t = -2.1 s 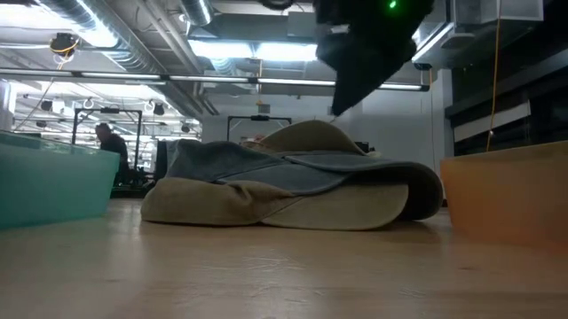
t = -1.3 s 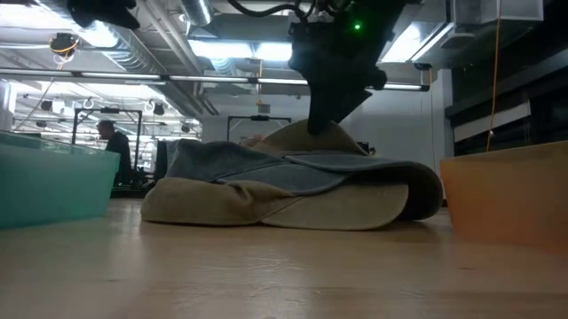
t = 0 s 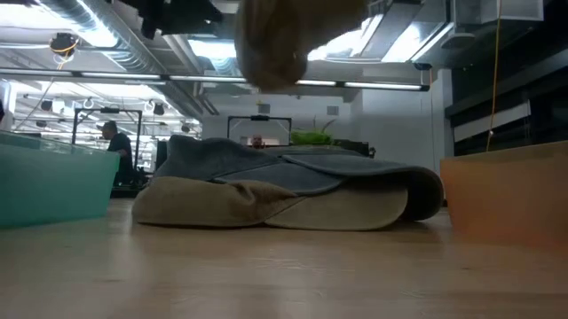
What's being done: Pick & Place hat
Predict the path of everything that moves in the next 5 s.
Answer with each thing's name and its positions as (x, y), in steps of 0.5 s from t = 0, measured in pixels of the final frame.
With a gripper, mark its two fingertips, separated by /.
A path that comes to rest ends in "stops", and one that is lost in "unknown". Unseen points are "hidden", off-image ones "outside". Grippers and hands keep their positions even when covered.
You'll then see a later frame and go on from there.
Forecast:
brown baseball cap: (291, 31) (270, 16) (265, 7) (258, 7) (246, 5) (212, 14) (173, 33) (190, 29) (213, 32) (233, 31) (235, 29)
robot's left gripper: (215, 33)/(223, 23) (229, 22)/(241, 16) (241, 5)/outside outside outside outside outside outside outside outside outside

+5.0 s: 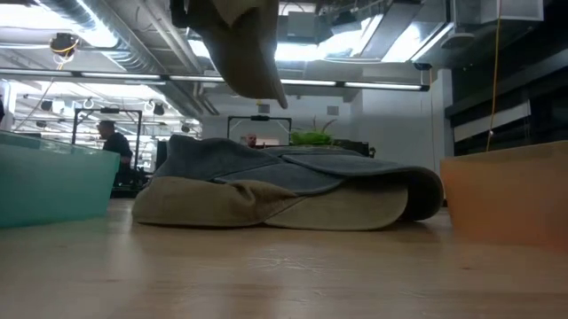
brown baseball cap: (235, 29) (243, 31) (241, 54) (240, 60) (239, 61) (237, 63) (233, 62) (184, 46) (122, 27) (79, 49) (44, 74)
robot's left gripper: outside outside outside outside outside outside (247, 14)/(244, 15) outside outside outside outside

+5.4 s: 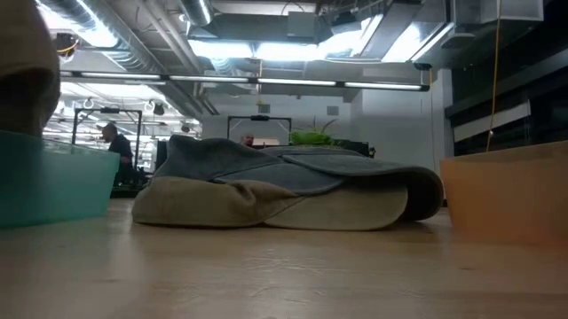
brown baseball cap: (16, 93) (11, 101) (6, 109) (5, 111) (5, 111) (5, 111) (4, 123) (2, 147) (2, 155) hidden hidden
robot's left gripper: outside outside outside outside outside outside (32, 42)/(32, 41) outside outside outside outside
robot's right gripper: outside outside outside outside outside outside outside outside outside outside (419, 21)/(421, 24)

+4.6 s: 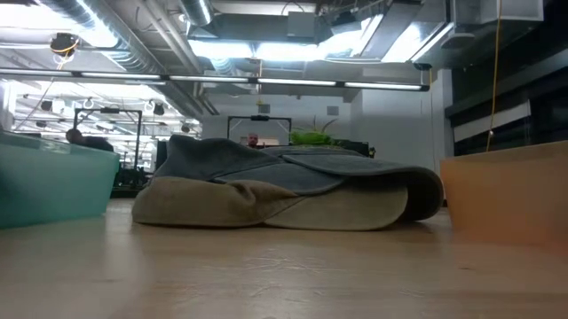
robot's left gripper: outside outside (260, 2)/(260, 2) outside outside outside outside outside outside outside outside
robot's right gripper: outside (432, 14)/(432, 18) (506, 42)/(501, 42) (459, 52)/(463, 50) (400, 26)/(409, 32) (376, 18)/(385, 28) (359, 35)/(362, 48) (358, 40)/(355, 51) (361, 27)/(355, 43) (331, 48)/(331, 63) (271, 120)/(280, 130)

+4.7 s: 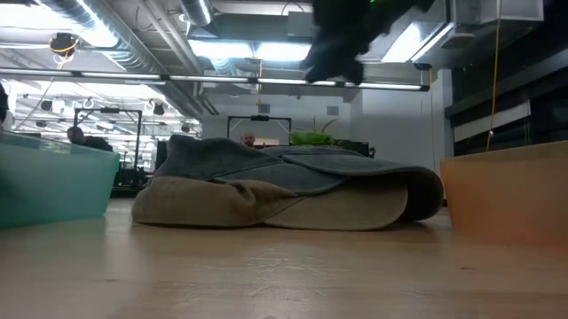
dark gray baseball cap: (342, 179) (342, 179) (342, 179) (342, 179) (342, 179) (342, 179) (342, 180) (343, 180) (381, 144) (398, 85) (394, 82)
blue denim baseball cap: (241, 169) (241, 169) (241, 169) (241, 169) (241, 169) (241, 169) (241, 170) (243, 172) (263, 172) (273, 172) (273, 172)
tan baseball cap: (269, 204) (269, 204) (269, 204) (269, 204) (269, 204) (269, 204) (269, 204) (270, 205) (303, 206) (319, 206) (319, 206)
orange plastic bin: (509, 193) (509, 193) (509, 193) (509, 193) (509, 193) (509, 193) (509, 193) (509, 193) (530, 194) (540, 194) (540, 194)
robot's right gripper: (300, 68)/(304, 82) (260, 104)/(272, 112) (260, 82)/(274, 86) (273, 110)/(287, 111) (288, 148)/(300, 144) (285, 150)/(308, 150) (285, 152)/(303, 152) (283, 163)/(294, 164) (340, 130)/(341, 130) (359, 26)/(360, 26) (364, 5)/(364, 5)

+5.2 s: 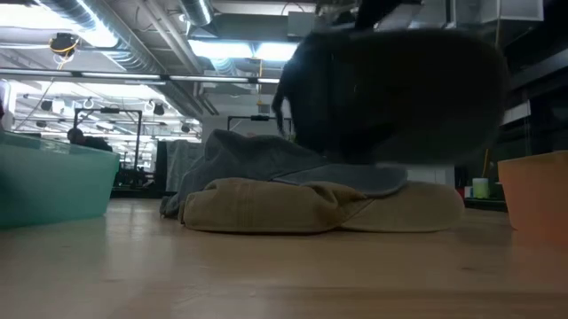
dark gray baseball cap: (392, 97) (366, 129) (373, 167) (364, 167) (323, 167) (289, 167) (282, 167) (282, 167) (277, 165) (264, 162) (245, 152)
blue denim baseball cap: (273, 172) (263, 171) (259, 175) (255, 175) (235, 175) (214, 176) (209, 176) (209, 176) (208, 176) (204, 176) (198, 175)
tan baseball cap: (319, 206) (309, 206) (306, 206) (301, 206) (273, 202) (244, 199) (238, 198) (238, 198) (235, 198) (226, 198) (212, 197)
robot's left gripper: outside outside outside (238, 2)/(238, 2) (239, 6)/(239, 6) (236, 9)/(236, 9) (217, 30)/(216, 30) stops
robot's right gripper: (355, 40)/(355, 40) (306, 72)/(308, 74) (342, 38)/(370, 87) (504, 85)/(558, 127) (418, 184)/(447, 187) (312, 163)/(333, 165) (339, 153)/(372, 164) (347, 190)/(382, 198) (340, 223)/(373, 231) (316, 199)/(345, 207) (288, 156)/(314, 168)

